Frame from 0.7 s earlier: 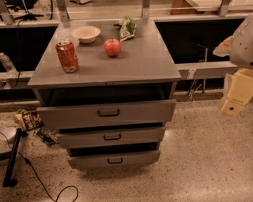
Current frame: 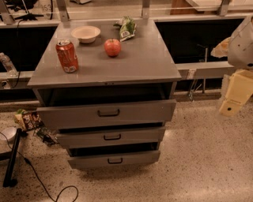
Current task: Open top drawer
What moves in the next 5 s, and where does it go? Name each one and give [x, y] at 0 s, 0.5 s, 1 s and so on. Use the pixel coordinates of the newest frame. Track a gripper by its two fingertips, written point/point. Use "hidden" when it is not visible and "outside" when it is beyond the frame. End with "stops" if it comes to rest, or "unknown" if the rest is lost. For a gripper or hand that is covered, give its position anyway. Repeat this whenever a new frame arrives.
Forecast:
grey top drawer: [108, 103] [108, 103] [108, 103] [108, 103] [108, 103] [108, 103] [108, 103] [108, 108] [108, 112] stops
robot gripper with yellow fingers: [212, 54]/[222, 115] [192, 74]/[203, 126] [176, 84]/[185, 132] [164, 88]/[171, 134] [157, 91]/[164, 134] [153, 93]/[158, 133] [150, 93]/[156, 131] [152, 104]/[156, 131] [153, 115]/[156, 130] [154, 122]/[156, 129] [153, 121]/[155, 128]

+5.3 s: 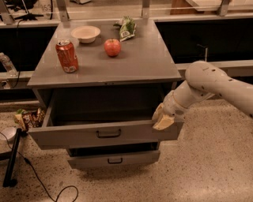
grey top drawer: [108, 114] [108, 114] [108, 114] [108, 114] [108, 114] [108, 114] [108, 114] [108, 118] [108, 125] [107, 131] [107, 136]
robot gripper with yellow fingers: [153, 120]/[155, 128] [156, 100]/[157, 116] [159, 81]/[160, 105] [153, 91]/[154, 97] [147, 98]/[149, 101] [142, 107]/[145, 110] [141, 115]/[144, 118] [141, 123]/[144, 126] [147, 135]/[149, 138] [149, 137]/[151, 140] [151, 138]/[153, 141]

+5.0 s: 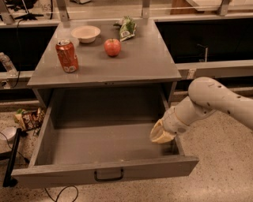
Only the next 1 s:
robot gripper with yellow fingers: [151, 138]/[153, 141] [152, 119]/[155, 122] [166, 101]/[168, 105]

